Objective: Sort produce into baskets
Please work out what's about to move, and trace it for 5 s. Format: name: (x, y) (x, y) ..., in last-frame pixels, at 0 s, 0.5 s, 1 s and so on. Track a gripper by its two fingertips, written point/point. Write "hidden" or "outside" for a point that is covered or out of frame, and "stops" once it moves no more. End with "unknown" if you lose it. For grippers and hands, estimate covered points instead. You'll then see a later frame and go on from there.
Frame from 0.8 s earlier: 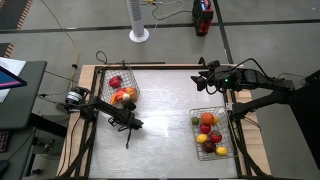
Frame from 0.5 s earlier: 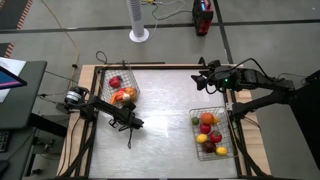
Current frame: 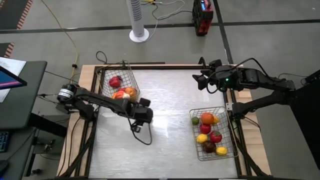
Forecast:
green avocado: hidden (178, 112) (194, 119) (198, 123) (197, 127) (197, 130) stops
robot's left gripper: (146, 114)/(144, 120) (176, 109)/(177, 115) (197, 118)/(198, 123) (202, 120)/(205, 129) (195, 117)/(197, 125) (172, 105)/(174, 110) (153, 98)/(153, 100) (141, 94)/(141, 94) (132, 95)/(132, 95) (128, 97)/(128, 97) (124, 95)/(124, 95)
robot's right gripper: (192, 76)/(201, 71) (193, 75)/(202, 71) (197, 67)/(204, 64) (199, 71)/(206, 66) (202, 76)/(206, 73) (207, 79)/(209, 75) (204, 85)/(204, 82) (214, 83)/(212, 80) (216, 82)/(214, 79) (223, 81)/(220, 76) (213, 86)/(211, 84)

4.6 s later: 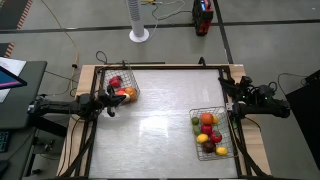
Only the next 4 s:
robot's right gripper: (221, 82)/(218, 78) (212, 87)/(211, 85) (209, 89)/(210, 87) (205, 90)/(205, 88) (202, 92)/(202, 91) stops

